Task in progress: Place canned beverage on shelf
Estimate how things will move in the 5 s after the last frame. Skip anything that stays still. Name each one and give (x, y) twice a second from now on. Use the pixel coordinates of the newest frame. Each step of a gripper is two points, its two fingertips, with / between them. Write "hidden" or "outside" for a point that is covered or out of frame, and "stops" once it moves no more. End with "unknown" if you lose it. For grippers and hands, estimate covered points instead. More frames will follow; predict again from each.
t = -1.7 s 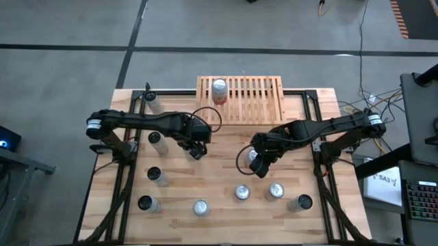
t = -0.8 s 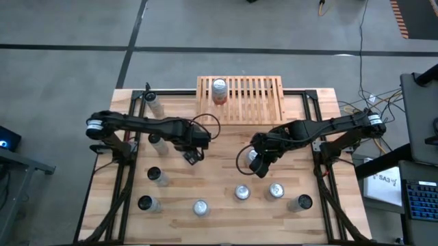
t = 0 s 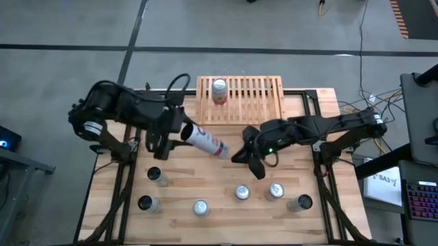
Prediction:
white beverage can with black top: (205, 141) (203, 147) (202, 152) (202, 152) (207, 152) (205, 155) (204, 154) (206, 151) (208, 148) (222, 129) (235, 109)
robot's left gripper: (195, 129)/(191, 145) (194, 138)/(189, 153) (194, 138)/(190, 153) (194, 137)/(190, 152) (200, 138)/(196, 153) (200, 140)/(195, 155) (200, 139)/(196, 154) (204, 135)/(201, 150) (205, 135)/(201, 152) (197, 113)/(197, 134) (191, 90)/(194, 111)
robot's right gripper: (231, 161)/(231, 160) (231, 157)/(231, 156) (226, 153)/(226, 152) (219, 159)/(220, 146) (212, 162)/(213, 148) (210, 166)/(209, 153) (210, 166)/(209, 152) (210, 162)/(210, 145) (209, 161)/(208, 148) (221, 145)/(222, 132) (227, 120)/(231, 108)

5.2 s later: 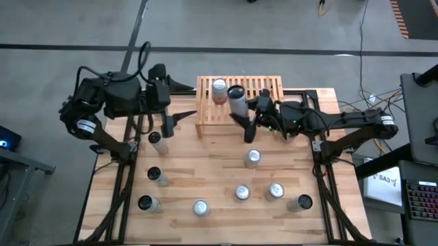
white beverage can with black top: (238, 103) (253, 92) (251, 94) (250, 95) (251, 98) (253, 101) stops
robot's left gripper: (194, 90)/(197, 111) (200, 89)/(203, 109) (199, 85)/(203, 105) (199, 86)/(203, 105) (199, 86)/(203, 105) (200, 88)/(205, 107) (205, 91)/(209, 109) (205, 90)/(209, 109) (205, 90)/(209, 109) (206, 95)/(209, 113) (221, 90)/(222, 102)
robot's right gripper: (230, 112)/(235, 101) (242, 97)/(251, 92) (239, 101)/(249, 97) (242, 98)/(252, 94) (241, 98)/(252, 94) (241, 99)/(253, 94) (242, 99)/(254, 93) (244, 94)/(256, 89) (243, 82)/(256, 76) (242, 77)/(253, 70) (273, 69)/(274, 69)

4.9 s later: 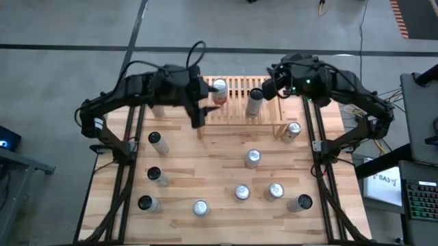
robot's left gripper: (218, 91)/(220, 105) (230, 90)/(230, 90) (240, 89)/(240, 89) (249, 107)/(249, 107) (250, 108)/(250, 108) (251, 106)/(251, 106) (250, 103)/(250, 103) (246, 104)/(246, 104) (244, 108)/(244, 108) (244, 103)/(244, 103) (244, 103)/(244, 103)
robot's right gripper: (267, 70)/(271, 67) (281, 78)/(281, 78) (273, 81)/(273, 81) (272, 85)/(272, 85) (263, 89)/(263, 89) (263, 92)/(263, 92) (259, 100)/(259, 100) (263, 101)/(263, 101) (261, 93)/(261, 93) (258, 93)/(258, 93) (256, 98)/(256, 98)

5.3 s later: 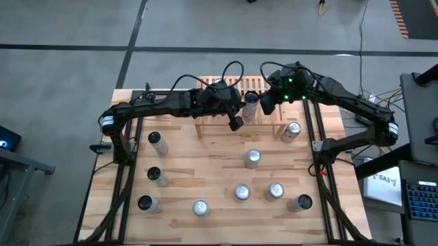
robot's left gripper: (244, 103)/(244, 103) (242, 101)/(242, 101) (240, 100)/(240, 100) (239, 105)/(239, 105) (235, 102)/(235, 102) (233, 104)/(233, 104) (217, 104)/(217, 104) (215, 105)/(215, 105) (194, 126)/(194, 126) (194, 126)/(194, 126) (194, 122)/(194, 122)
robot's right gripper: (256, 99)/(256, 99) (258, 101)/(258, 101) (262, 104)/(262, 104) (267, 104)/(267, 104) (263, 114)/(263, 114) (252, 119)/(252, 119) (249, 118)/(249, 118) stops

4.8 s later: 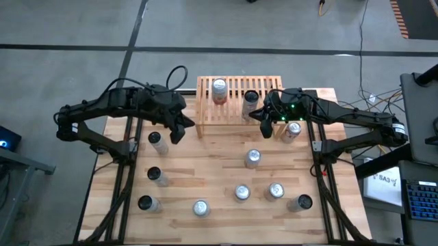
robot's left gripper: (194, 124)/(194, 124) (200, 117)/(200, 117) (204, 110)/(204, 110) (208, 110)/(208, 110) (210, 109)/(210, 109) (212, 107)/(212, 107) (214, 107)/(214, 107) stops
robot's right gripper: (248, 115)/(248, 115) (248, 115)/(248, 115) (248, 113)/(248, 113) (248, 113)/(248, 113) (248, 113)/(248, 113) (248, 112)/(248, 112) (250, 105)/(250, 105) (250, 108)/(250, 108) (247, 117)/(247, 117) (244, 114)/(244, 114) (243, 109)/(243, 109)

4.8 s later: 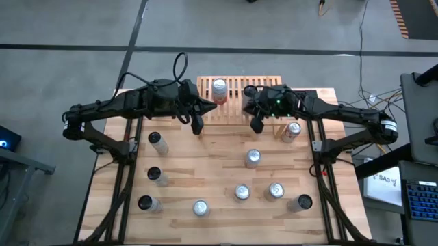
white beverage can with black top: (249, 100) (249, 98) (249, 96) (249, 95) (249, 95) (248, 94) (248, 93) stops
robot's right gripper: (243, 109)/(243, 109) (246, 112)/(246, 112) (243, 106)/(243, 106) (244, 103)/(244, 103) (245, 107)/(245, 107) (242, 106)/(242, 106) (243, 102)/(243, 102) (242, 105)/(242, 105) (246, 94)/(246, 94) (244, 92)/(244, 92) (246, 98)/(246, 98)

